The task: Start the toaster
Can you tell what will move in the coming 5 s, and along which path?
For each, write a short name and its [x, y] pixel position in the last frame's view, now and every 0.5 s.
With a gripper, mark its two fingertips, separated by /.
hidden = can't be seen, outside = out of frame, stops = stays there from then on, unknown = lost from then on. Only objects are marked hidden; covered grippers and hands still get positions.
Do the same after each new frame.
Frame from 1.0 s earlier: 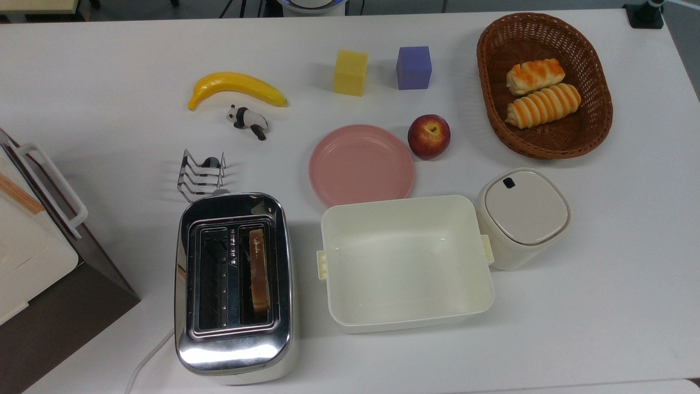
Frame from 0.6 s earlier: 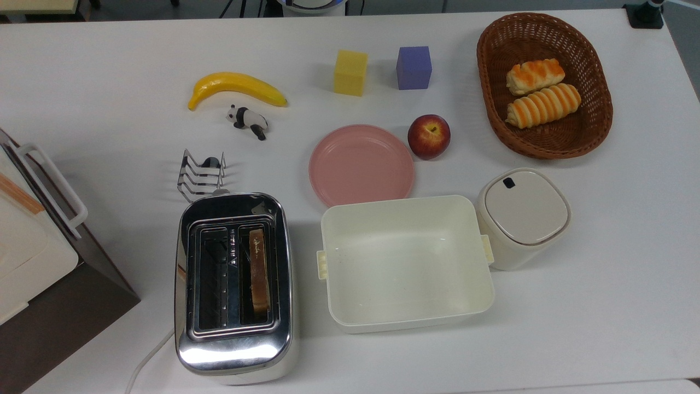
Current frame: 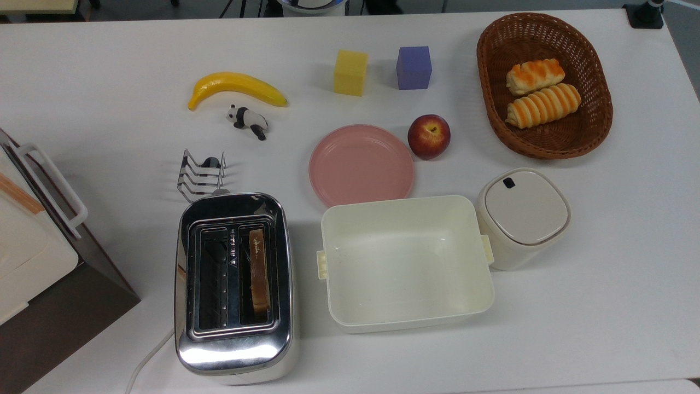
gripper: outside/[290, 4] [233, 11]/[273, 17] [248, 54]/[248, 54] [219, 134]/[219, 134] [204, 182]/[205, 182] [205, 190]/[206, 191] [214, 192]/[214, 192] [217, 196]/[218, 196] [221, 205]/[222, 205] [223, 211]/[224, 211] [218, 210]/[218, 210]

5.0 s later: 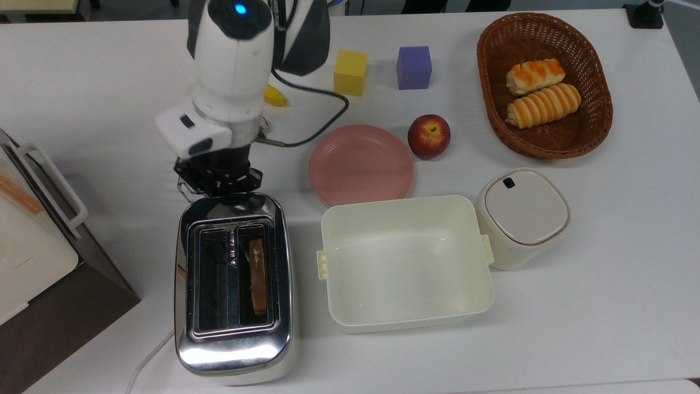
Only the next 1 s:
gripper: [215, 208]/[215, 208] [184, 112]/[188, 113] [189, 63]/[214, 70]

